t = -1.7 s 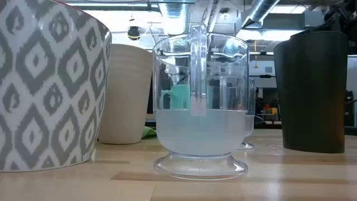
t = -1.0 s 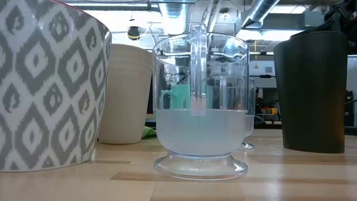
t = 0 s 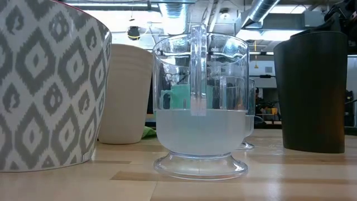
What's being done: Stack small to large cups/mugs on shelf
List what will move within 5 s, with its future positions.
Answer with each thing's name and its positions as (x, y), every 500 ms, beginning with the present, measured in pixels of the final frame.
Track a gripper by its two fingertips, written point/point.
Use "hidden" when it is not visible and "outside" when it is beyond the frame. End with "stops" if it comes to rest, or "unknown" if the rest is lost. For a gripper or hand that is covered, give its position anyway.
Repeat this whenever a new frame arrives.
beige cup: (122, 93) (122, 93) (122, 93) (122, 93) (122, 93) (122, 93) (123, 92) (126, 80) (134, 62) (155, 65) (165, 86)
robot's left gripper: (82, 21)/outside (94, 36)/(90, 16) outside (113, 17)/(120, 3) (125, 57)/(132, 48) (118, 71)/(122, 65) (125, 74)/(127, 72) (122, 76)/(123, 75) (133, 43)/(133, 43) (142, 53)/(143, 53) (155, 76)/(155, 76)
robot's right gripper: (293, 40)/(286, 50) (294, 12)/(287, 30) (292, 8)/(286, 25) (291, 14)/(286, 31) (292, 12)/(286, 30) (292, 13)/(287, 31) stops

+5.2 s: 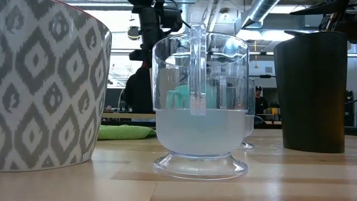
robot's left gripper: (157, 77)/(157, 77) (159, 77)/(159, 77) (159, 77)/(159, 77) (158, 77)/(159, 77) (159, 76)/(159, 76) (160, 81)/(160, 81) (159, 81)/(159, 81) (156, 81)/(161, 81) (157, 73)/(165, 71) (175, 31)/(182, 22) outside

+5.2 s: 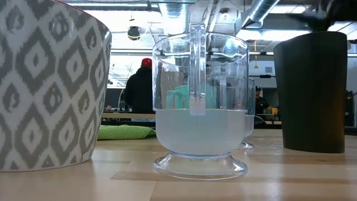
dark gray cup: (311, 92) (311, 92) (311, 92) hidden hidden hidden hidden hidden (162, 42) (160, 60) (157, 57)
robot's right gripper: outside/(287, 14) (289, 10)/(288, 21) (305, 46)/(299, 61) (311, 68)/(305, 76) (305, 40)/(305, 40) outside outside outside (177, 26)/(177, 26) (171, 58)/(171, 58) (172, 54)/(172, 54)

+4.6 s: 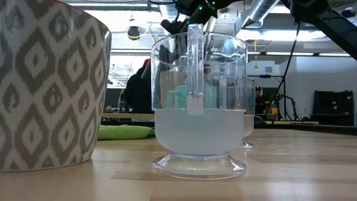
dark gray cup: (159, 65) (156, 55) (162, 35) (169, 33) (161, 69) (162, 71) (161, 73) (160, 76) (160, 81) (161, 86) (162, 86)
robot's right gripper: (171, 58)/(171, 58) (172, 54)/(172, 54) (175, 19)/(175, 19) (176, 32)/(176, 32) (172, 62)/(172, 62) (174, 67)/(174, 67) (175, 72)/(175, 72) (171, 70)/(171, 70) (170, 76)/(170, 76) (171, 79)/(171, 79) (171, 79)/(171, 79)

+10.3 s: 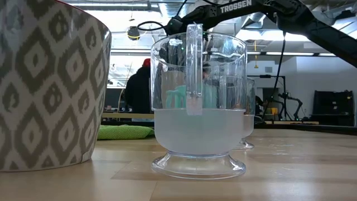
robot's left gripper: outside outside outside (140, 3)/outside (154, 4)/outside (152, 33)/(160, 23) outside outside (27, 22)/outside (67, 55)/(66, 36) (67, 59)/(61, 35)
robot's right gripper: (164, 80)/(170, 81) (164, 72)/(171, 75) (194, 19)/(199, 26) outside outside outside outside outside stops

